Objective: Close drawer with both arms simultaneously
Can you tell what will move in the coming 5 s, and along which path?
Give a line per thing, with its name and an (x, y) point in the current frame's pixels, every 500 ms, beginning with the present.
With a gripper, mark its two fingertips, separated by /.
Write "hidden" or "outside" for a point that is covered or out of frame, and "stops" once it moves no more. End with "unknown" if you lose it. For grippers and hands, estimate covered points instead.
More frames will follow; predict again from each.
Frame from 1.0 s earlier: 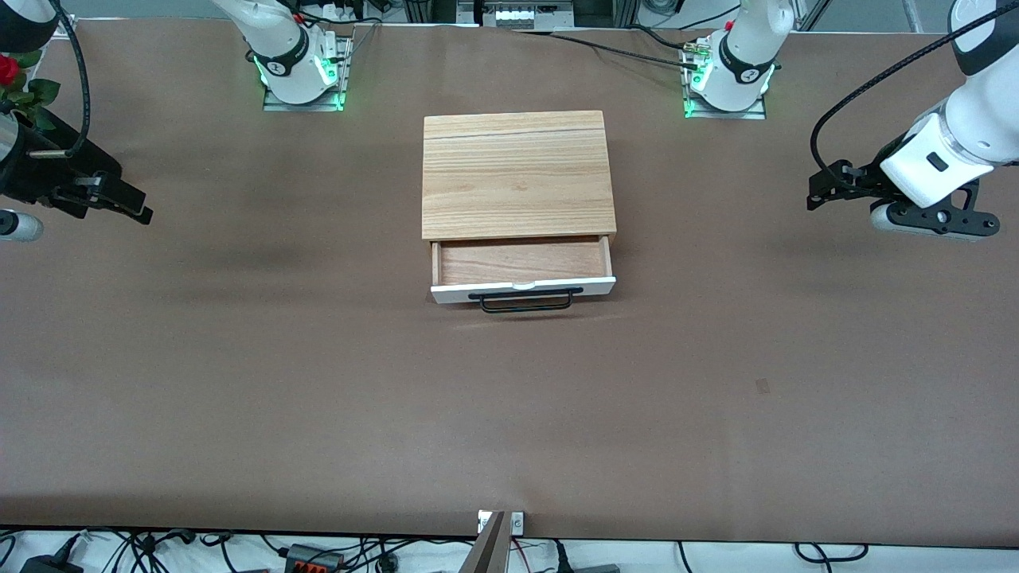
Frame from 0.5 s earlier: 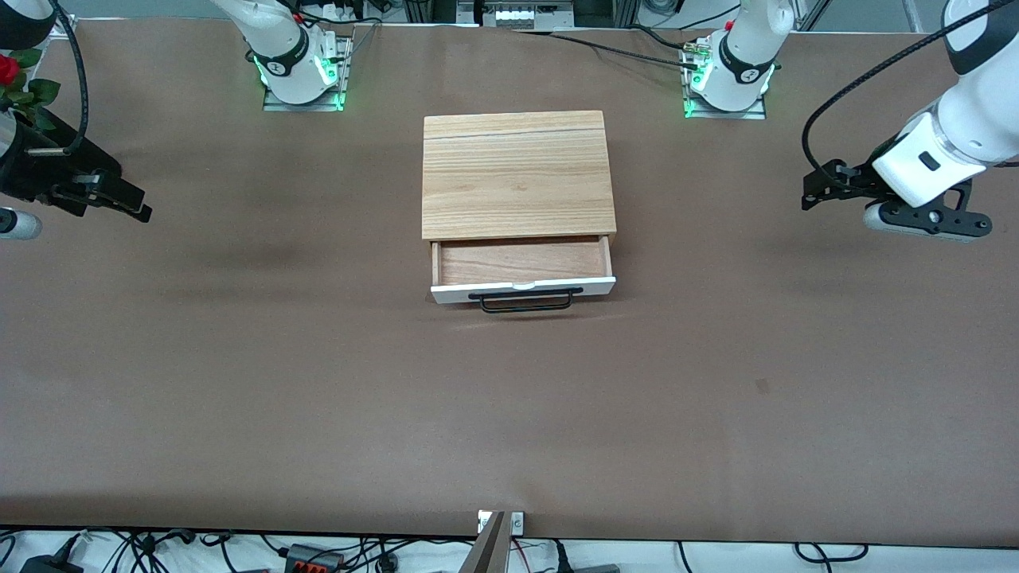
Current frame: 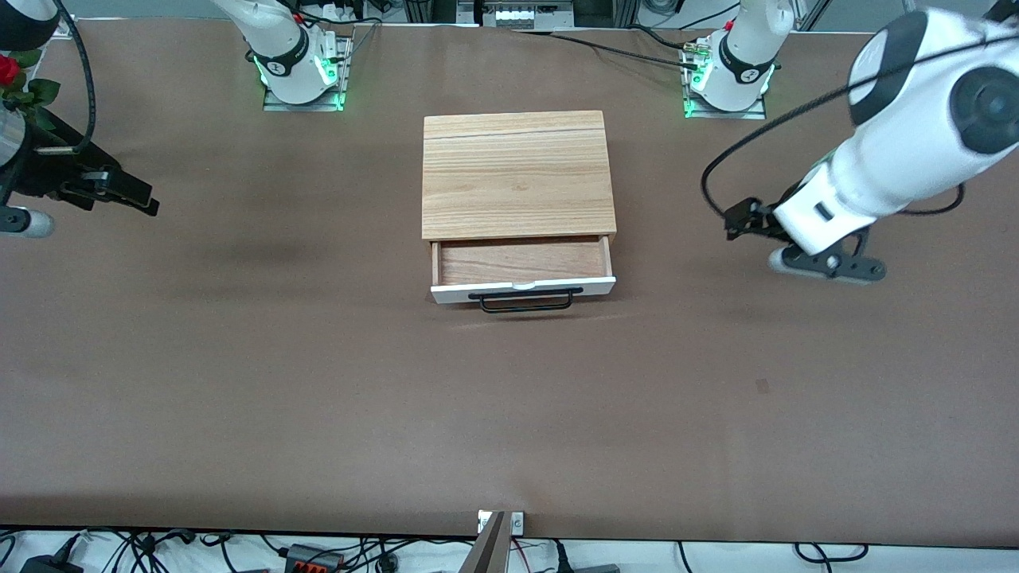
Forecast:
white-front wooden drawer: (521, 244) (521, 244) (521, 244) (521, 243) (520, 233) (519, 213) stops
robot's left gripper: (728, 236)/(784, 245) (666, 281)/(717, 292) (612, 301)/(658, 307) (581, 292)/(626, 299) (575, 285)/(620, 293) (567, 254)/(611, 265) (568, 246)/(612, 257) (576, 257)/(621, 267) stops
robot's right gripper: (98, 206)/(156, 211) (246, 236)/(288, 233) (366, 290)/(403, 285) (415, 323)/(443, 308) (450, 323)/(480, 309) (456, 289)/(483, 275) (447, 267)/(472, 253) (446, 265)/(470, 251) (377, 298)/(409, 278) (311, 307)/(348, 285) (240, 295)/(289, 275)

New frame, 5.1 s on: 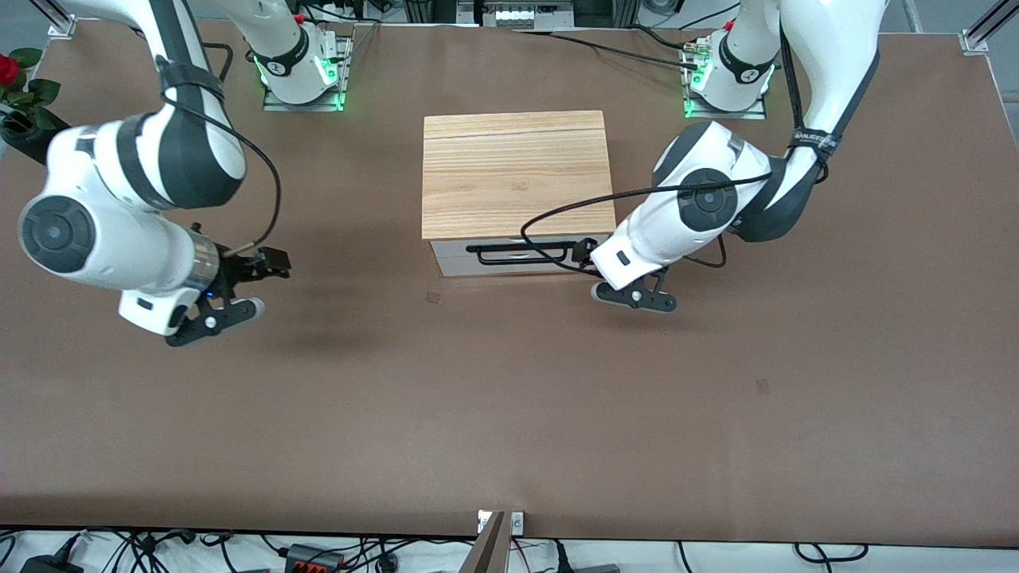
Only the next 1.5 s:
robot's left gripper: (582, 265)/(628, 274) (652, 285)/(704, 288) (758, 225)/(821, 225) (798, 209)/(863, 206)
robot's right gripper: (231, 292)/(281, 273) (121, 248)/(181, 237) (94, 219)/(153, 217) (86, 199)/(145, 202)

